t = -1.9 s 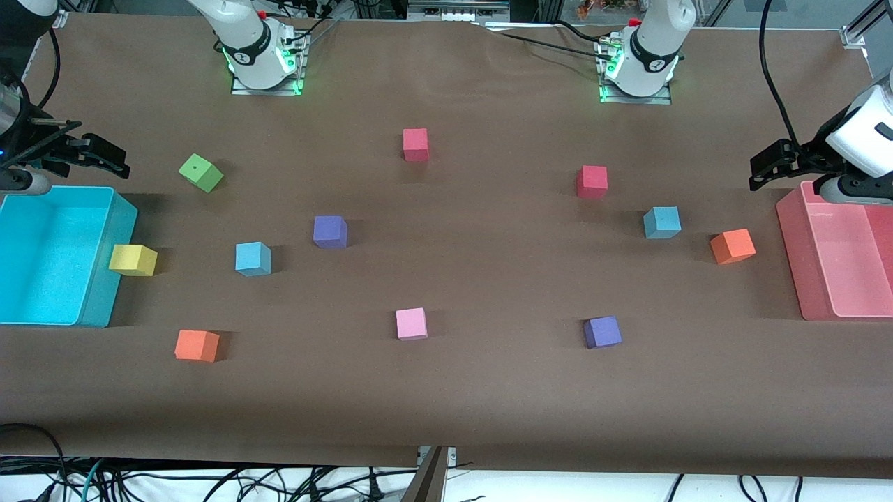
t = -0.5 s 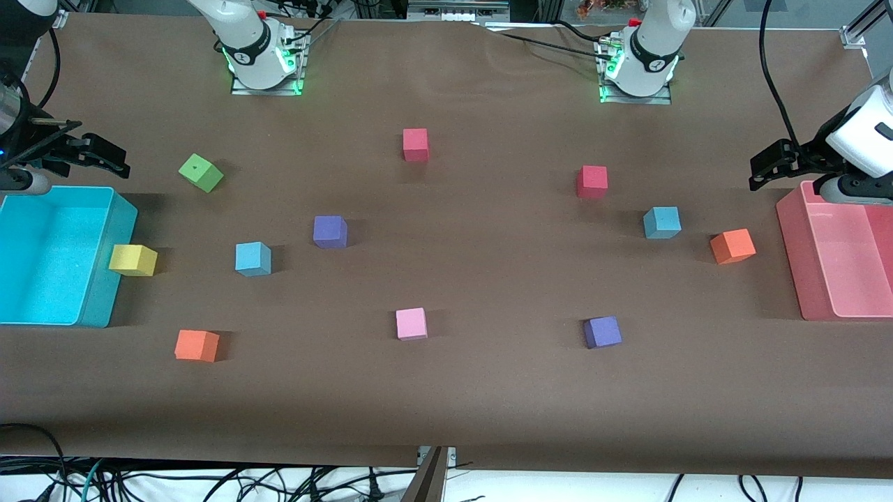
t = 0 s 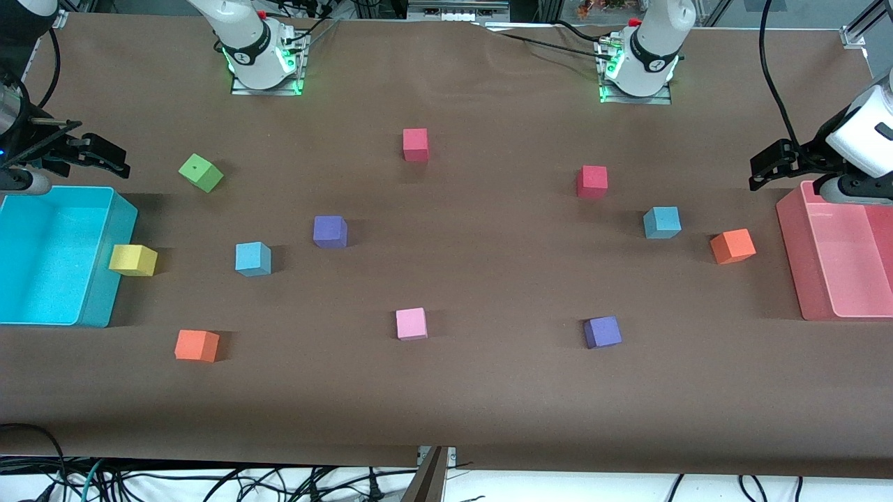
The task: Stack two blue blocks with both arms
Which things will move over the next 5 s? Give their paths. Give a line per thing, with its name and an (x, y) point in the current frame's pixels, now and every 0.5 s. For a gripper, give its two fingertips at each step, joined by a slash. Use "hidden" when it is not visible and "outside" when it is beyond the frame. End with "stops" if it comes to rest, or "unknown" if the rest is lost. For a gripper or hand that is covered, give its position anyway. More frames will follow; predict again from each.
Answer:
robot's right gripper: (71, 172)/(125, 173) (71, 172)/(125, 173) (71, 172)/(125, 173) (72, 170)/(126, 172) (78, 175)/(131, 176) (132, 206)/(179, 204) (178, 246)/(220, 242) (214, 257)/(253, 251) (225, 255)/(262, 250) (232, 260)/(268, 255) (241, 263)/(262, 260)

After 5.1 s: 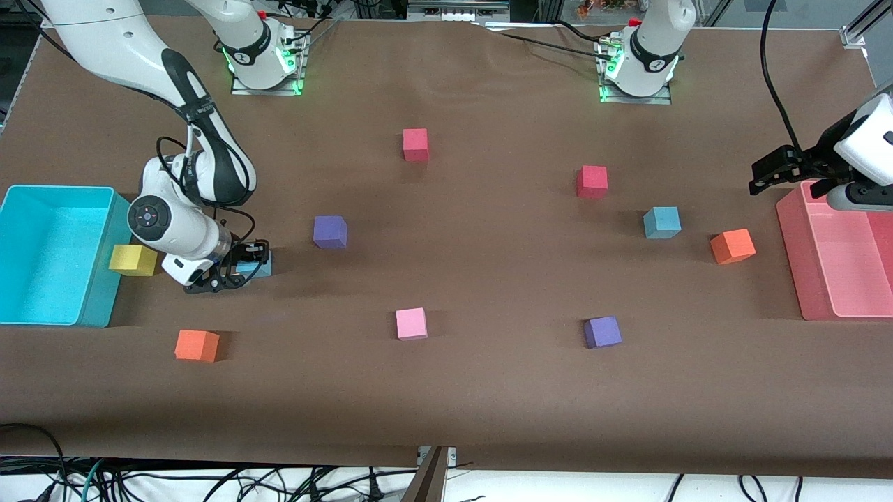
light blue block: (254, 259) (264, 257) (320, 248) (397, 235) (453, 226) hidden (465, 219) stops
robot's left gripper: (753, 189)/(810, 191) (754, 189)/(811, 191) (757, 189)/(814, 191) (758, 189)/(815, 191) (764, 191)/(820, 192) (763, 192)/(820, 194) (753, 202)/(808, 204) (734, 219)/(786, 221) (698, 231)/(744, 234) (672, 225)/(713, 227) (660, 219)/(698, 220)
robot's right gripper: (241, 264)/(262, 261) (243, 266)/(263, 263) (303, 243)/(325, 243) (394, 225)/(415, 226) (440, 224)/(460, 225) (448, 220)/(467, 219) (451, 219)/(469, 219) (445, 222)/(480, 221) (444, 227)/(480, 227) (440, 228)/(478, 228) (419, 237)/(457, 222)

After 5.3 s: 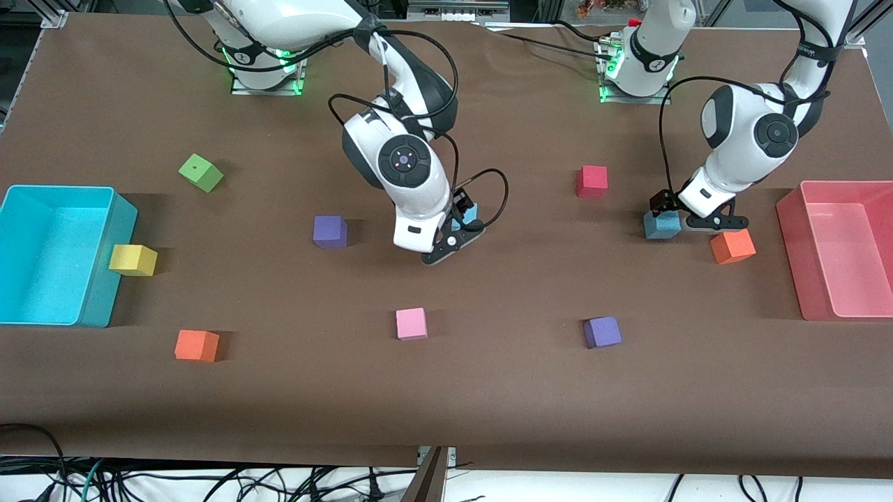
light blue block: (661, 222) (663, 223) (665, 225) (657, 224) (588, 212) (518, 200) (476, 203) (466, 207) stops
robot's left gripper: (655, 214)/(692, 215) (650, 219)/(685, 220) (653, 221)/(674, 222) (655, 219)/(677, 221) (566, 193)/(590, 194) (490, 185)/(512, 183) (469, 201)/(491, 199) (453, 202)/(474, 201) (454, 203)/(475, 203) stops
robot's right gripper: (423, 238)/(459, 216) (401, 239)/(427, 207) (402, 249)/(421, 215) (422, 241)/(438, 206) (426, 240)/(437, 205) stops

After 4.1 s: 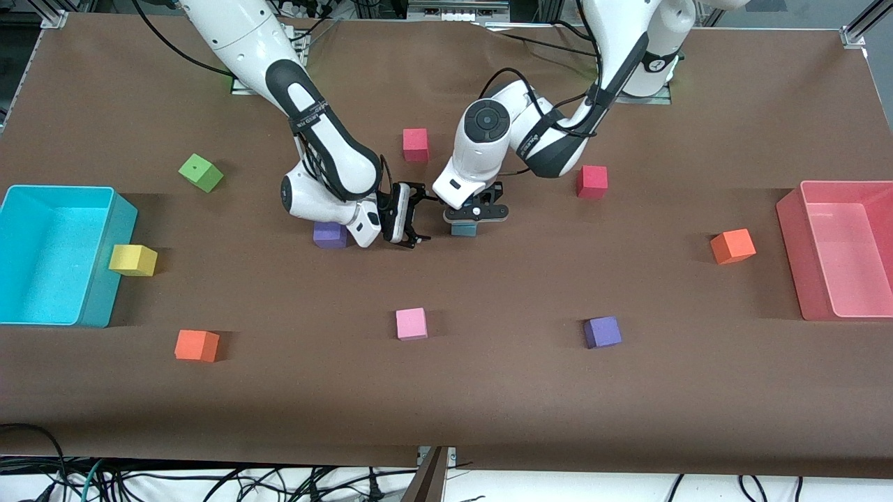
robot's left gripper: (453, 205)/(474, 204) (452, 208)/(473, 207) (453, 210)/(476, 208) (444, 208)/(482, 206) (475, 209)/(516, 205) (580, 185)/(629, 183) (671, 182)/(722, 183) (695, 165)/(748, 166) (711, 171)/(764, 170) (718, 183)/(771, 182) (722, 189)/(776, 189)
robot's right gripper: (429, 236)/(435, 201) (429, 236)/(435, 201) (429, 236)/(435, 201) (431, 237)/(437, 202) (435, 234)/(441, 198) (410, 225)/(410, 188) (335, 210)/(332, 170) (249, 212)/(259, 170) (166, 208)/(199, 175) (106, 217)/(153, 192) (79, 212)/(134, 196)

